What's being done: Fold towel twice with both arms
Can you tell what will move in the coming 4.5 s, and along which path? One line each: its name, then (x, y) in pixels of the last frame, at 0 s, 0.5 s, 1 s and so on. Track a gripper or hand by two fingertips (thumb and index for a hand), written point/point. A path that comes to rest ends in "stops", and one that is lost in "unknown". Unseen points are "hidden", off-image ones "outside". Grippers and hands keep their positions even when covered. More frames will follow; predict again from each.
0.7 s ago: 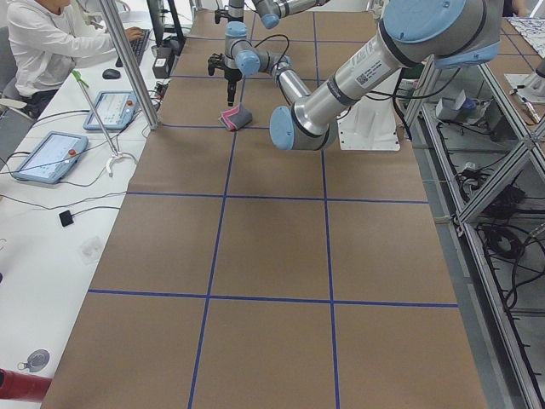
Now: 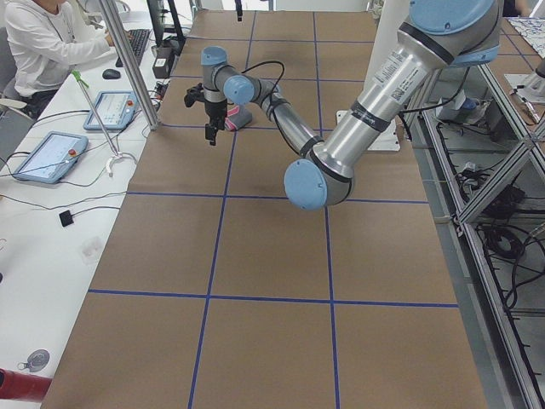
person's hand: (113, 36)/(118, 38) (112, 53)/(118, 56) (111, 68)/(119, 72) (107, 61)/(114, 63) (103, 55)/(110, 55) (87, 38)/(93, 36) (61, 14)/(66, 10) (53, 6)/(58, 1) stops
robot's left gripper: (213, 145)/(222, 131) (190, 194)/(205, 176) (199, 253)/(215, 230) (218, 298)/(229, 269) (238, 300)/(245, 268) stops
robot's right gripper: (241, 24)/(239, 14) (256, 7)/outside (269, 1)/outside stops

